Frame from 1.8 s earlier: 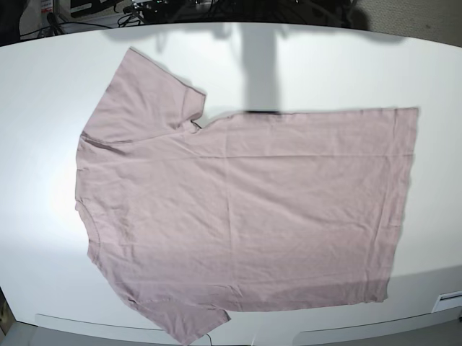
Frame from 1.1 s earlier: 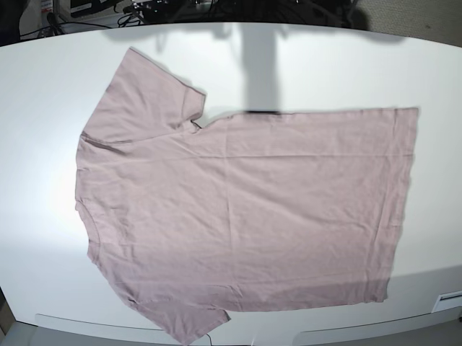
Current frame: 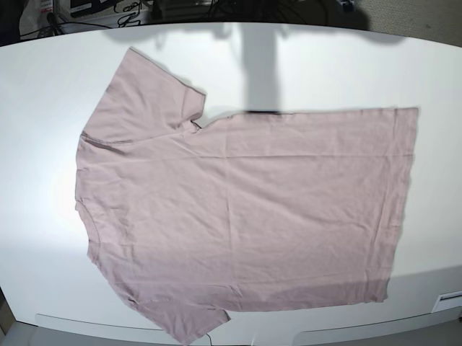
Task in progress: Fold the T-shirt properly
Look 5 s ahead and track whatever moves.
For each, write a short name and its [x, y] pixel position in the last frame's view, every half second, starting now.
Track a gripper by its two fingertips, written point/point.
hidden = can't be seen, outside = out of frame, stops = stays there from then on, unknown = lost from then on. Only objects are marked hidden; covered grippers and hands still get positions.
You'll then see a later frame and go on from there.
robot's left gripper: [326, 4]/[315, 5] outside outside [395, 35]/[379, 25] [392, 101]/[381, 87] [385, 111]/[380, 97] [399, 110]/[395, 97] [392, 105]/[391, 104] [395, 97]/[394, 96] stops
robot's right gripper: [173, 7]/[164, 8] outside outside outside [134, 16]/[125, 27] [126, 35]/[116, 45] [121, 41]/[110, 51] [125, 49]/[115, 59] [127, 66]/[117, 81] [97, 65]/[92, 79] [108, 67]/[103, 84]

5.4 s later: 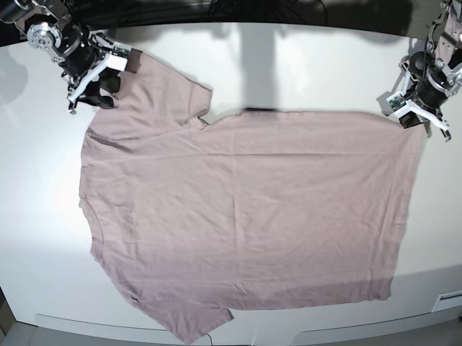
pink T-shirt: [236, 203] [236, 203] [237, 203] [237, 191] [233, 164] [232, 162] [235, 184] [237, 189] [237, 190] [236, 194] [236, 196]
robot's left gripper: [395, 97]/[395, 96] [395, 97]/[395, 96] [393, 97]/[392, 96] [389, 91]/[389, 91] [387, 46]/[386, 45] [409, 73]/[408, 73] [411, 119]/[410, 119] [403, 149]/[403, 148] [398, 153]/[397, 153] [397, 169]/[396, 169] [408, 173]/[393, 163]
robot's right gripper: [118, 72]/[115, 88] [132, 74]/[130, 90] [128, 80]/[128, 81] [112, 90]/[111, 91] [87, 56]/[87, 57] [69, 86]/[69, 86] [74, 146]/[73, 147] [80, 160]/[79, 161] [101, 169]/[100, 170] [104, 185]/[104, 186] [107, 181]/[96, 189]

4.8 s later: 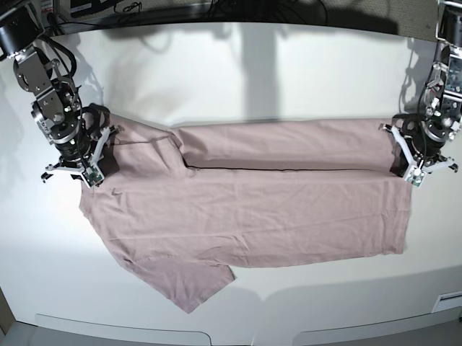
pink T-shirt: [236, 196] [237, 195] [237, 195] [237, 196] [234, 178] [229, 149] [224, 121] [224, 114] [224, 112] [225, 112] [230, 115]
robot's left gripper: [397, 172]/[396, 171] [422, 173]/[406, 164] [394, 184]/[389, 182] [377, 175]/[377, 175] [375, 145]/[375, 145] [371, 105]/[371, 105] [361, 63]/[361, 63] [366, 80]/[366, 80] [388, 163]/[387, 163] [393, 179]/[380, 176] [415, 180]/[404, 178]
robot's right gripper: [105, 184]/[104, 185] [92, 187]/[80, 194] [103, 205]/[102, 205] [123, 179]/[122, 179] [121, 148]/[121, 148] [99, 108]/[99, 108] [91, 75]/[91, 75] [88, 90]/[88, 90] [77, 152]/[77, 152] [78, 163]/[78, 163] [78, 163]/[78, 163]

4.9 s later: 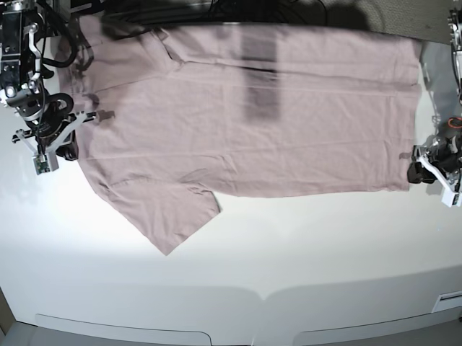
pink T-shirt: [230, 115] [230, 115] [230, 115] [228, 115] [228, 115] [227, 116] [224, 122] [220, 130] [222, 125] [228, 112] [225, 99]
robot's left gripper: [415, 180]/[404, 179] [393, 182]/[382, 180] [391, 178]/[390, 178] [375, 182]/[375, 182] [372, 183]/[371, 183] [372, 183]/[371, 183] [372, 184]/[371, 184] [381, 196]/[380, 196] [391, 190]/[390, 190] [417, 157]/[416, 157] [406, 123]/[406, 123]
robot's right gripper: [78, 162]/[78, 163] [78, 161]/[78, 161] [84, 194]/[63, 199] [112, 224]/[94, 229] [123, 217]/[107, 221] [135, 207]/[122, 212] [128, 211]/[128, 211] [113, 238]/[112, 239] [102, 233]/[102, 233] [94, 195]/[93, 195] [70, 150]/[69, 151]

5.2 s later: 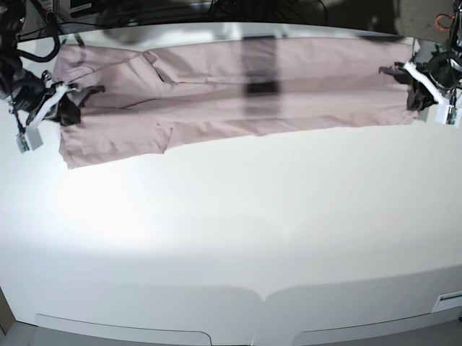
pink T-shirt: [224, 94] [225, 92] [225, 90] [226, 90] [226, 90] [226, 90] [233, 93] [251, 100] [248, 101] [231, 99] [224, 98]
robot's left gripper: [406, 107]/[405, 107] [402, 92]/[401, 91] [404, 88]/[403, 88] [429, 95]/[408, 87] [428, 82]/[410, 77] [411, 82]/[400, 82] [400, 75]/[398, 75] [431, 112]/[429, 111] [434, 133]/[433, 133] [337, 115]/[335, 115] [277, 114]/[276, 113]
robot's right gripper: [78, 130]/[78, 130] [93, 107]/[92, 107] [88, 105]/[88, 105] [88, 110]/[70, 117] [91, 120]/[75, 126] [91, 120]/[75, 126] [95, 125]/[79, 130] [109, 130]/[95, 135] [132, 147]/[115, 152] [182, 147]/[165, 157] [164, 154]/[146, 162]

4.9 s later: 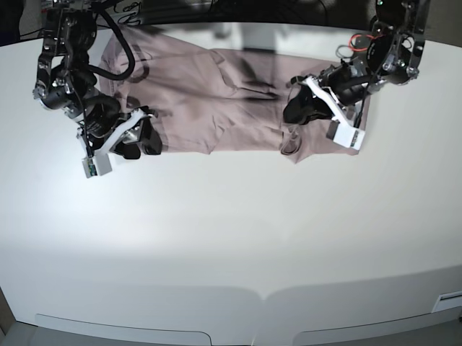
pink T-shirt: [224, 98] [222, 98] [222, 98] [222, 98] [222, 98] [223, 98] [224, 98] [222, 99] [215, 111] [208, 122] [242, 130]
robot's left gripper: [285, 117]/[283, 116] [267, 108]/[261, 105] [250, 107]/[236, 93] [323, 147]/[306, 137] [325, 148]/[308, 138] [325, 148]/[308, 139] [325, 148]/[308, 139] [325, 147]/[308, 137] [324, 146]/[308, 136] stops
robot's right gripper: [164, 154]/[146, 162] [164, 154]/[146, 162] [164, 153]/[146, 161] [120, 137]/[106, 143] [101, 109]/[89, 111] [108, 104]/[99, 104] [157, 89]/[147, 92] [141, 100]/[140, 100] [87, 126]/[85, 126] [163, 146]/[161, 147] [250, 156]/[247, 157]

